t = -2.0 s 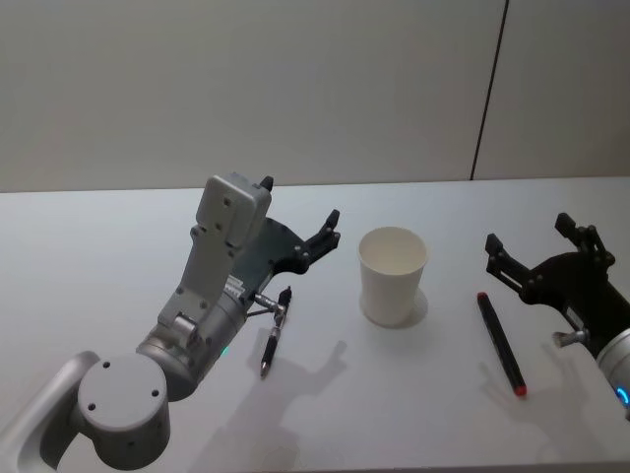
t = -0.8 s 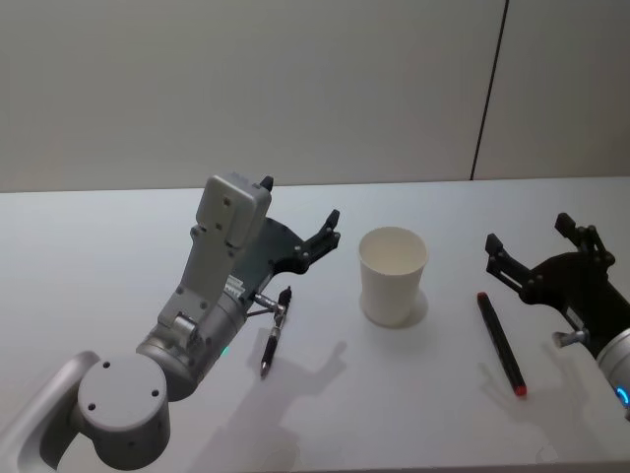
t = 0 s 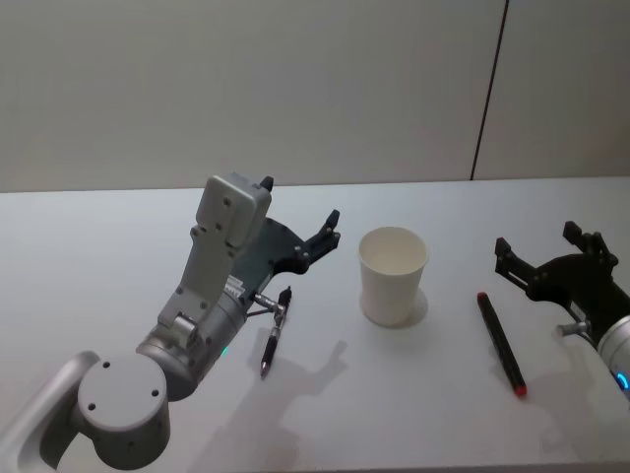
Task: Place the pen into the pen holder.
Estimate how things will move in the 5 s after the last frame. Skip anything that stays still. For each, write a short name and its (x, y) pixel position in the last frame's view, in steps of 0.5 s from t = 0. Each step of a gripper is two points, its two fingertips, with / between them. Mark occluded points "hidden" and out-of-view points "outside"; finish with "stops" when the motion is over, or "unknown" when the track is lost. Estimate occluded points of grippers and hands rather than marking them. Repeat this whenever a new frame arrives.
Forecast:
black marker with red ends: (501, 344) (501, 344) (501, 344) (501, 344) (501, 344) (499, 344) (490, 345) (487, 334) (483, 300) (473, 257) (459, 214)
robot's right gripper: (499, 246)/(564, 229) (498, 267)/(562, 256) (482, 286)/(544, 280) (465, 298)/(525, 293) (454, 307)/(512, 303) (462, 314)/(496, 311) (475, 318)/(486, 317) (473, 306)/(484, 305) (467, 266)/(479, 265) (459, 224)/(471, 222) (444, 180)/(457, 176)

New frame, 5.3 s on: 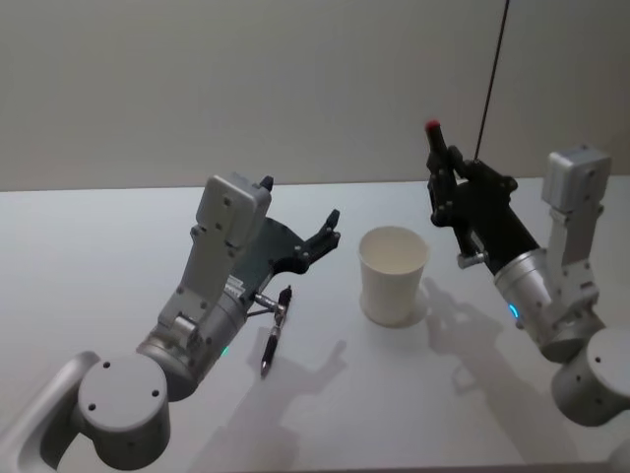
black marker with red ends: (450, 189) (424, 169) (406, 181) (407, 240) (406, 273) stops
white cup: (392, 276) (392, 276) (392, 275) (398, 275) (407, 275) (415, 274) stops
robot's left gripper: (267, 183)/(330, 215) (267, 183)/(330, 215) (267, 183)/(330, 215) (267, 183)/(330, 215) (267, 183)/(330, 215) (267, 183)/(330, 215) (267, 183)/(330, 215) (267, 183)/(330, 215) (267, 183)/(330, 215) (267, 185)/(330, 217) (262, 213)/(323, 240)
robot's right gripper: (432, 155)/(444, 151) (405, 138)/(417, 133) (385, 152)/(396, 146) (373, 166)/(386, 159) (357, 174)/(394, 155) (355, 170)/(408, 145) (387, 145)/(445, 126) (442, 141)/(505, 131) (500, 163)/(566, 159) (525, 176)/(592, 174) (532, 180)/(600, 179)

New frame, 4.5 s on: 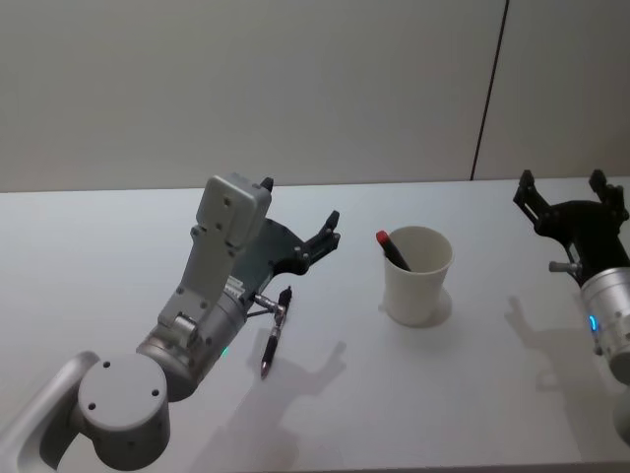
robot's left gripper: (267, 185)/(330, 217) (262, 213)/(323, 240) (253, 254)/(311, 274) (246, 299)/(302, 312) (242, 343)/(296, 353) (235, 347)/(289, 358) (221, 326)/(276, 340) (221, 292)/(277, 310) (231, 288)/(286, 309) (238, 302)/(292, 323) (239, 310)/(293, 331)

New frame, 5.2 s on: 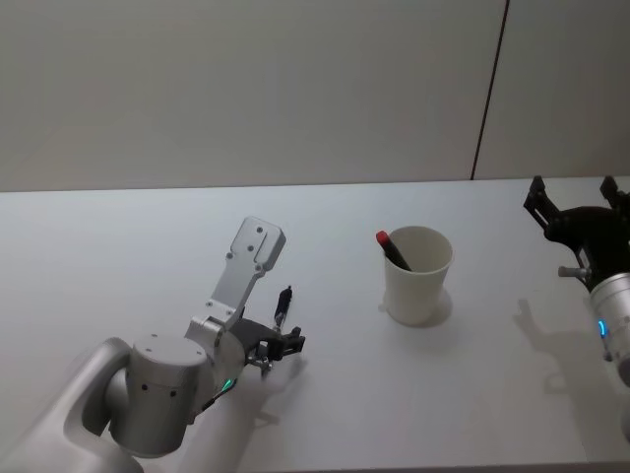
black and silver ballpoint pen: (276, 331) (276, 331) (276, 331) (277, 329) (275, 329) (268, 309) (260, 267) (264, 223) (296, 181) (350, 155) (397, 151)
robot's left gripper: (239, 312)/(293, 334) (239, 318)/(292, 339) (246, 324)/(283, 339) (257, 338)/(269, 343) (260, 342)/(267, 345) (254, 323)/(261, 326) (243, 281)/(251, 285) (244, 238)/(253, 242) (273, 200)/(282, 205) (324, 177)/(333, 184) (369, 171)/(378, 179)

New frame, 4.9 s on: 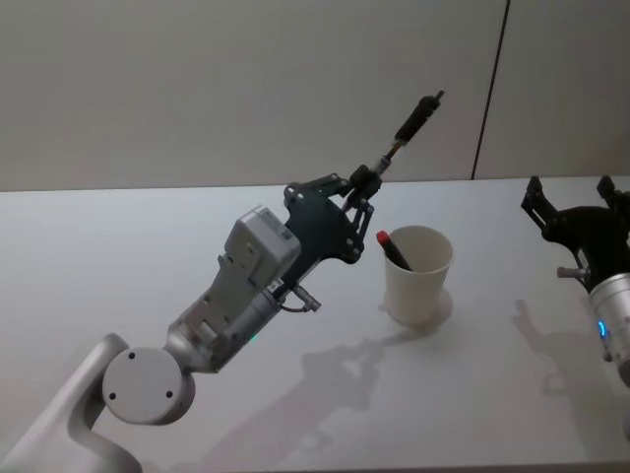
black and silver ballpoint pen: (393, 151) (412, 151) (418, 151) (419, 151) (420, 151) (420, 151) (420, 151) (420, 151) (420, 151) (424, 147) (429, 143)
robot's left gripper: (363, 171)/(371, 179) (380, 171)/(388, 179) (385, 171)/(393, 179) (386, 171)/(394, 179) (387, 171)/(395, 179) (387, 171)/(395, 179) (387, 171)/(395, 179) (387, 171)/(395, 179) (387, 171)/(395, 179) (387, 171)/(395, 179) (383, 164)/(401, 183)
robot's right gripper: (532, 182)/(600, 180) (511, 177)/(577, 169) (491, 177)/(551, 164) (481, 167)/(532, 153) (472, 152)/(516, 140) (463, 147)/(507, 137) (447, 143)/(493, 135) (438, 133)/(481, 126) (446, 116)/(470, 113) (458, 107)/(465, 106) (462, 98)/(469, 98)

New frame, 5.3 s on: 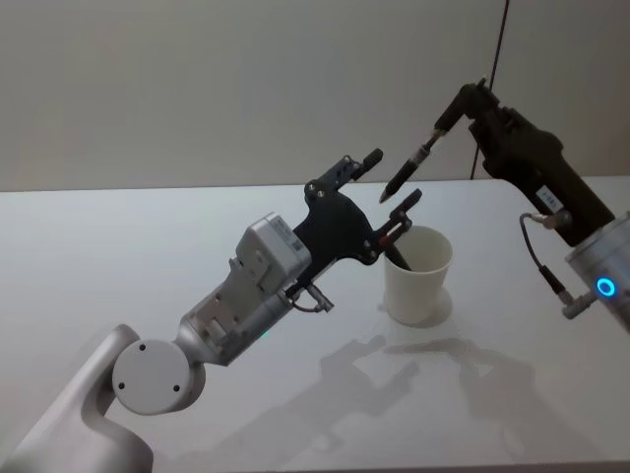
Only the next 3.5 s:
black and silver ballpoint pen: (433, 140) (454, 134) (490, 142) (499, 161) (475, 183) (450, 213) (430, 247) (413, 275)
robot's left gripper: (377, 155)/(411, 190) (365, 144)/(421, 202) stops
robot's right gripper: (467, 96)/(474, 96) (486, 92)/(494, 91) (524, 99)/(533, 98) (526, 128)/(535, 126) (491, 156)/(500, 154) (448, 178)/(468, 171) (416, 192)/(460, 177) (406, 198)/(461, 179)

